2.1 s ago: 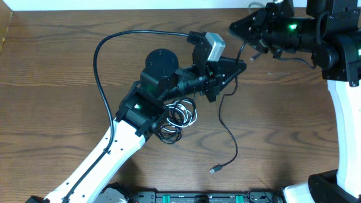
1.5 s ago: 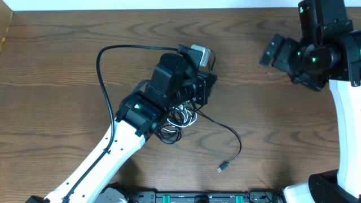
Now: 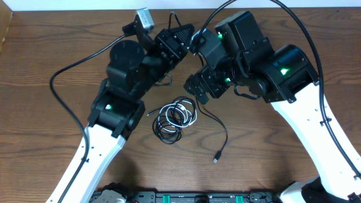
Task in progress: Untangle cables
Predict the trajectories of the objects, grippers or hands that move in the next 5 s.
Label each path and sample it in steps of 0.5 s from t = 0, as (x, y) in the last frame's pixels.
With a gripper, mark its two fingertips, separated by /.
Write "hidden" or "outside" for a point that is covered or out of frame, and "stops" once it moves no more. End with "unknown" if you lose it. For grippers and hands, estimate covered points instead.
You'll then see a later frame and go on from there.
short black cable: (195, 83) (190, 81) (191, 79) (228, 58) (226, 67) (222, 74) (221, 77) (213, 82) (205, 78) (203, 48) (180, 27)
robot's left gripper: (190, 27)/(191, 26) (182, 25)/(183, 24) (179, 30)/(179, 29) (179, 54)/(198, 46) (203, 64)/(224, 69) (211, 59)/(230, 76) (218, 64)/(224, 70) (225, 61)/(226, 62) (209, 17)/(210, 17) outside outside
robot's right gripper: (186, 86)/(210, 64) (188, 68)/(202, 59) (197, 59)/(197, 59) (239, 43)/(239, 43) (234, 46)/(234, 46) (225, 50)/(225, 50) (222, 56)/(222, 56) (227, 50)/(231, 54) (251, 43)/(273, 69) (253, 53)/(278, 77) (253, 56)/(279, 79)

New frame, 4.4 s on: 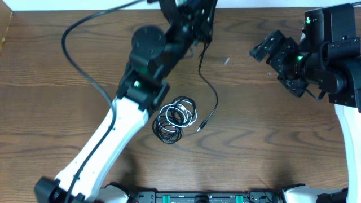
short black cable: (208, 54) (186, 25) (158, 34) (129, 43) (129, 43) (129, 43) (129, 43) (129, 43) (139, 28) (145, 20) (144, 21)
robot's left gripper: outside outside outside (59, 52)/(78, 37) (108, 78)/(128, 66) (125, 88)/(141, 83) (136, 88)/(144, 87) (141, 84)/(142, 83) (147, 21)/(147, 20) (129, 33)/(143, 16) (112, 54)/(130, 38)
robot's right gripper: (253, 51)/(278, 76) (253, 56)/(279, 79) (253, 64)/(281, 85) (243, 66)/(273, 85) (227, 73)/(258, 86) stops

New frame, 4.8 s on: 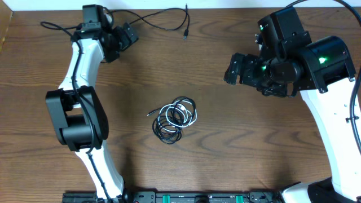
robot's left gripper: (118, 51)/(136, 36) (104, 49)/(123, 32) (131, 66)/(155, 52) (163, 86)/(191, 82) (172, 99)/(202, 100) (173, 108)/(203, 111) (174, 115)/(205, 120) (174, 110)/(204, 116) (174, 109)/(205, 115) stops
robot's right gripper: (226, 76)/(259, 85) (228, 76)/(261, 85) (228, 75)/(261, 85) (228, 75)/(261, 85) (228, 75)/(261, 85) (228, 75)/(261, 85) (228, 75)/(261, 85) (228, 75)/(261, 85) (228, 75)/(261, 85) (226, 70)/(258, 80) (228, 88)/(261, 94)

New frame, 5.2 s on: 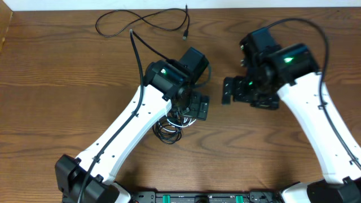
long black cable: (172, 122) (172, 122) (172, 122) (172, 122) (172, 122) (174, 122) (178, 122) (182, 119) (189, 114) (177, 111) (164, 109)
white cable: (178, 115) (178, 115) (178, 115) (178, 115) (178, 115) (181, 115) (186, 118) (191, 123) (195, 120) (191, 124) (171, 116)
robot's left gripper: (170, 108)/(200, 114) (137, 106)/(167, 103) (150, 133)/(170, 130) (156, 136)/(173, 132) (160, 137)/(169, 134) (165, 135)/(166, 134) (177, 121)/(178, 121) (180, 109)/(181, 109) (196, 95)/(196, 95) (175, 80)/(175, 80) (164, 82)/(165, 82)
robot's right gripper: (221, 101)/(252, 105) (204, 105)/(230, 109) (198, 107)/(225, 111) (194, 110)/(221, 113) (193, 111)/(220, 114) (192, 112)/(219, 114) (192, 111)/(219, 114) (188, 109)/(214, 112) (200, 113)/(217, 115) (223, 114)/(225, 114) (195, 103)/(210, 104)

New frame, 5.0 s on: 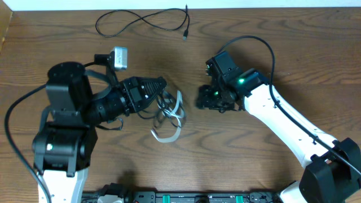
long black cable: (164, 109) (179, 116) (178, 115) (178, 114) (185, 101) (165, 103) (149, 121) (158, 125) stops
white cable: (171, 116) (190, 125) (189, 124) (213, 113) (253, 93) (269, 93) (274, 118) (272, 121) (258, 121) (220, 120) (220, 120)
robot's left gripper: (164, 82)/(165, 82) (177, 88)/(178, 88) (177, 88)/(178, 88) (142, 101)/(143, 100) (121, 104)/(122, 103) (88, 112)/(89, 112) (72, 117)/(73, 116) (95, 103)/(96, 102) (98, 104)/(99, 104) stops
robot's right gripper: (195, 103)/(210, 104) (176, 105)/(197, 107) (194, 111)/(194, 111) (238, 97)/(238, 97) (310, 83)/(310, 83) outside outside outside (335, 92)/(343, 97) (259, 101)/(286, 108) (212, 137)/(234, 129)

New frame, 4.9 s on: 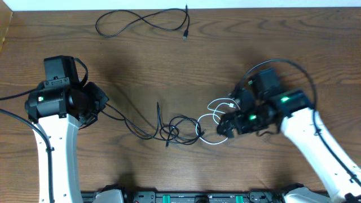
long black cable: (158, 127) (158, 127) (158, 127) (159, 126) (161, 121) (174, 110) (181, 108) (180, 111) (179, 111) (182, 110) (184, 111)
white cable: (220, 120) (220, 120) (220, 120) (221, 119) (223, 118) (239, 103) (274, 97) (284, 97) (274, 94) (252, 94) (263, 99)
robot's left gripper: (99, 104)/(100, 103) (99, 104)/(100, 103) (99, 104)/(100, 103) (99, 104)/(100, 103) (97, 105)/(98, 104) (96, 105)/(97, 104) (90, 110)/(91, 109) (79, 114)/(80, 113) (108, 98)/(109, 97) (125, 98)/(139, 91) (121, 100)/(138, 92)
robot's right gripper: (218, 130)/(240, 125) (196, 144)/(216, 128) (196, 150)/(213, 135) (207, 144)/(207, 144) (212, 133)/(212, 133) (252, 82)/(252, 82) (307, 68)/(307, 68) (344, 77)/(344, 77) (296, 71)/(296, 71) (271, 72)/(271, 72) (276, 76)/(276, 76)

